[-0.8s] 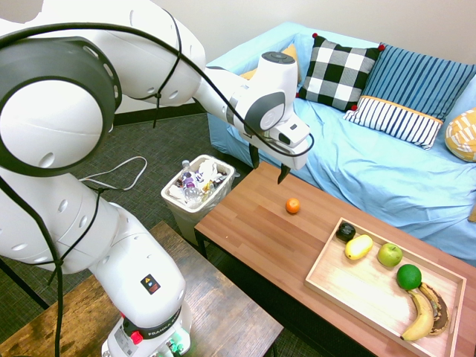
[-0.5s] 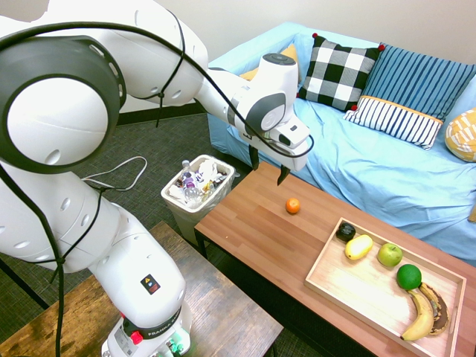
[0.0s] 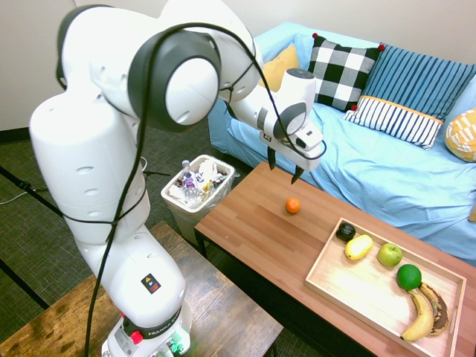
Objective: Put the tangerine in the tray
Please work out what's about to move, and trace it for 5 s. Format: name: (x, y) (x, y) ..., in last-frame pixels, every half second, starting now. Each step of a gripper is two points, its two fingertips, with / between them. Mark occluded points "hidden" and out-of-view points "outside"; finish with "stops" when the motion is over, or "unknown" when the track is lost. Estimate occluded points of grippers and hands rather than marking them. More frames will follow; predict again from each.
orange tangerine: (293, 206) (293, 206) (293, 206) (293, 206) (295, 202) (299, 198) (335, 206) (377, 271) (377, 281) (378, 291) (378, 299)
gripper: (292, 180)/(274, 167) (299, 198)/(283, 186) (300, 208)/(285, 197) (300, 210)/(285, 199) (298, 209)/(288, 201) (302, 200)/(294, 194) (347, 210)/(338, 201) (381, 274)/(371, 262) (382, 297)/(373, 285) (383, 304)/(374, 292) (383, 308)/(371, 292)

